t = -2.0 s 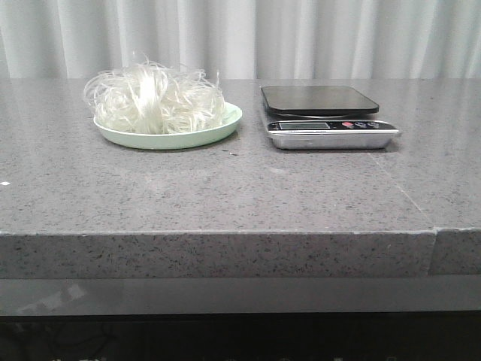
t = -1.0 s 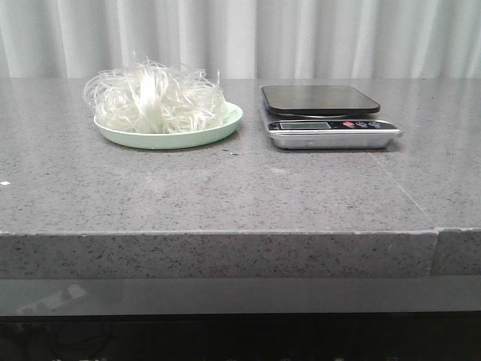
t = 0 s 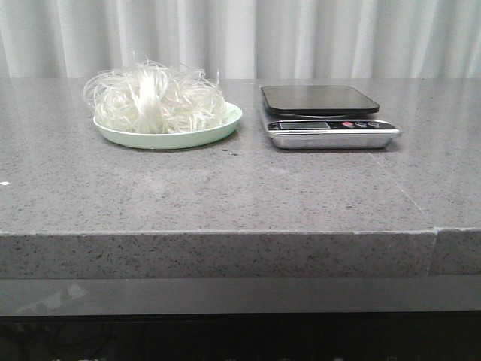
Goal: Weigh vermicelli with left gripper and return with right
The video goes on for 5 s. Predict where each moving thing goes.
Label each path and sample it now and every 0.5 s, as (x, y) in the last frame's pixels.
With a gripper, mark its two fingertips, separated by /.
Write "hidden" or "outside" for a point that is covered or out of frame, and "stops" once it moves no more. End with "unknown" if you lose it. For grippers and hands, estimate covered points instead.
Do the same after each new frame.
white vermicelli bundle: (155, 102) (155, 102) (155, 102) (155, 102) (155, 102) (155, 102) (156, 104) (168, 81) (237, 18) (307, 45) (314, 66)
left gripper: outside outside outside outside (42, 27)/(93, 31) (111, 69)/(153, 74) (135, 91)/(163, 99) (132, 68)/(157, 74) outside outside (296, 21)/(328, 28)

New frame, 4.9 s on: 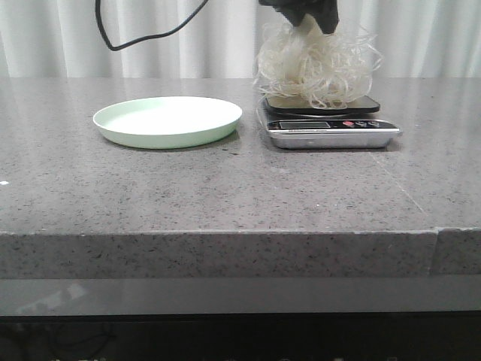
white vermicelli bundle: (316, 65) (304, 68) (297, 68) (297, 68) (297, 68) (297, 68) (297, 68) (297, 68) (297, 71) (298, 73) (237, 21)
left gripper: (298, 26)/(328, 33) (289, 5)/(325, 8) outside outside outside outside outside outside outside outside outside
right gripper: outside outside outside outside outside outside (268, 2)/(324, 0) (249, 37)/(300, 27) (267, 51)/(299, 41) (280, 59)/(298, 50) outside

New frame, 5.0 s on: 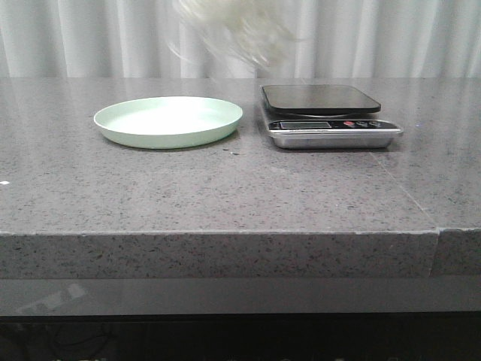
white vermicelli bundle: (234, 20) (156, 35) (155, 57) (154, 80) (153, 98) stops

